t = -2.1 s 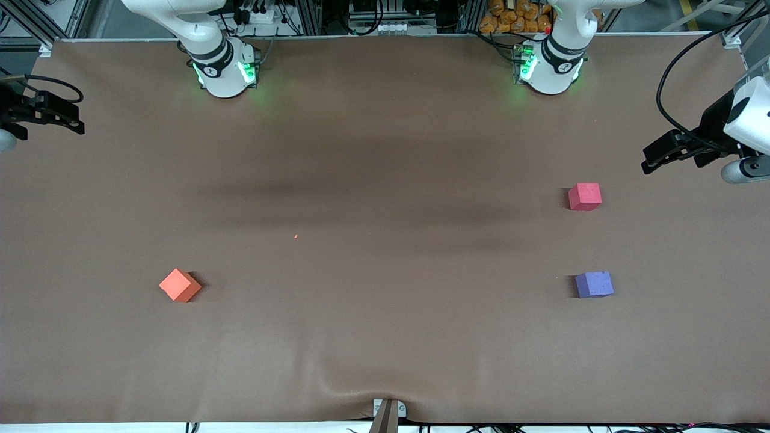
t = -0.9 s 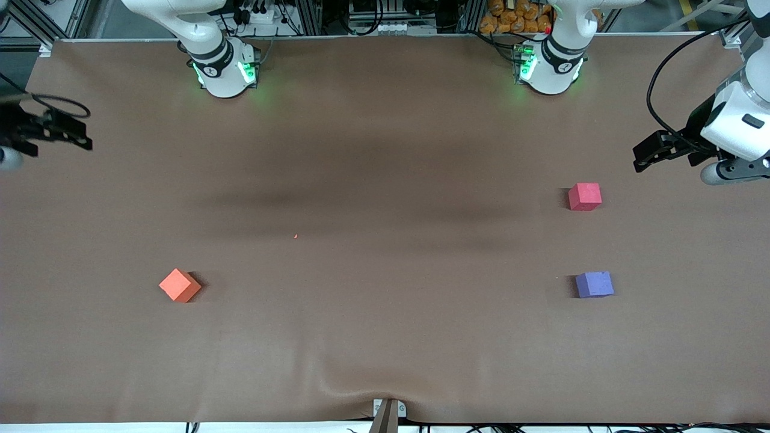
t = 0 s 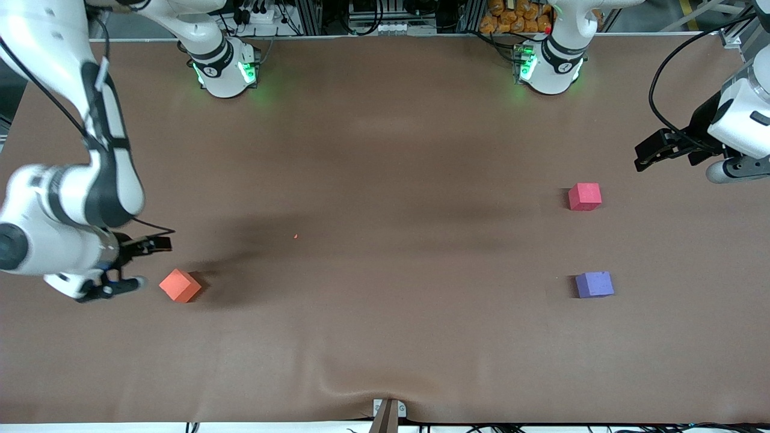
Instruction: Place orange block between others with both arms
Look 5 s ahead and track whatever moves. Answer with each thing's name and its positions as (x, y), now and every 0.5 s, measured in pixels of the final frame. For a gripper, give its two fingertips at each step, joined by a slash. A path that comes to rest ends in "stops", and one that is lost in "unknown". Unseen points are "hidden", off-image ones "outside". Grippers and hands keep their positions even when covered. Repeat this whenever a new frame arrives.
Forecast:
orange block: (180, 286) (180, 286) (180, 286) (180, 286) (182, 287) (207, 288) (275, 287) (378, 241) (418, 215) (432, 211) (433, 213)
robot's left gripper: (639, 167)/(688, 161) (639, 167)/(687, 161) (639, 167)/(687, 161) (639, 167)/(687, 161) (642, 168)/(690, 161) (642, 168)/(690, 161) (642, 168)/(690, 161) (643, 168)/(692, 162) (642, 168)/(690, 162) (641, 171)/(689, 164) (613, 189)/(659, 184)
robot's right gripper: (131, 255)/(167, 246) (153, 286)/(181, 264) (161, 289)/(187, 266) (164, 296)/(188, 271) (170, 293)/(193, 270) (182, 298)/(196, 283) (269, 289)/(284, 277) (366, 240)/(383, 234) (409, 210)/(427, 207) (417, 207)/(441, 204) (399, 211)/(431, 209)

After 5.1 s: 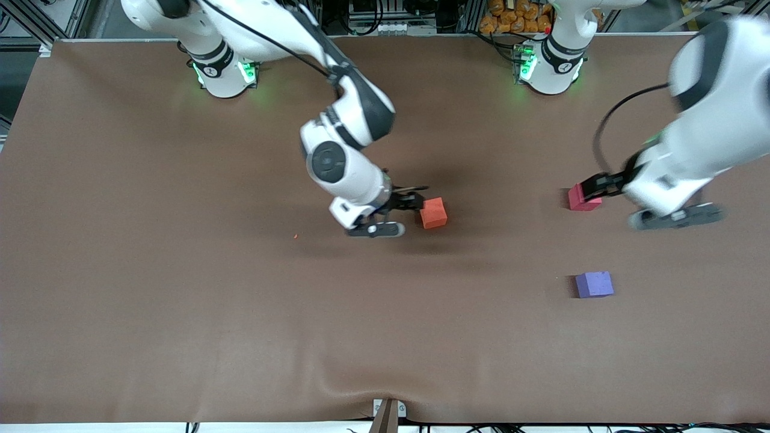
orange block: (433, 213) (433, 213) (433, 213) hidden hidden hidden hidden hidden hidden (594, 239) (591, 239)
robot's left gripper: (587, 198)/(631, 193) (463, 213)/(499, 205) (428, 215)/(460, 206) (419, 214)/(450, 205) (417, 214)/(447, 206) (424, 214)/(442, 209) (491, 223)/(510, 217) (571, 228)/(591, 223) (586, 237)/(604, 233) (590, 236)/(608, 235) (581, 237)/(598, 236)
robot's right gripper: (385, 210)/(418, 208) (281, 205)/(317, 208) (165, 189)/(203, 191) (74, 186)/(119, 182) (54, 196)/(103, 190) (35, 195)/(84, 190) (46, 188)/(93, 183) (52, 169)/(99, 163) (47, 167)/(95, 161) stops

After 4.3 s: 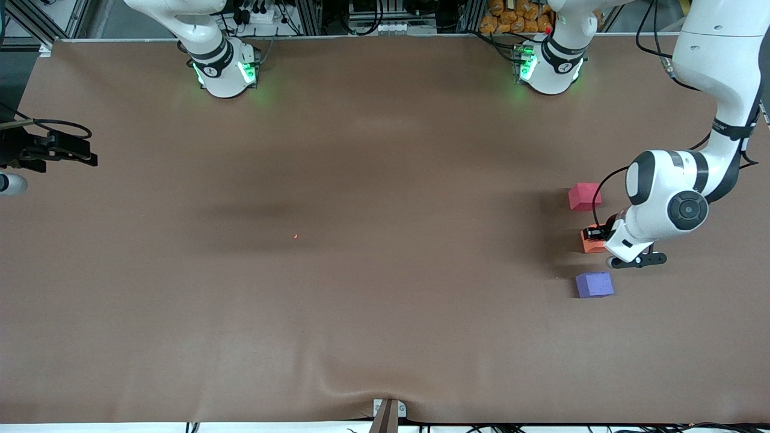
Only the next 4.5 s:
robot's left gripper: (588, 236)/(606, 234) (584, 236)/(602, 236) (578, 236)/(596, 235) (573, 237)/(604, 236) (593, 244)/(629, 243) (621, 241)/(662, 239) (663, 219)/(712, 215) (655, 195)/(704, 193) (640, 174)/(689, 172) (647, 149)/(696, 146)

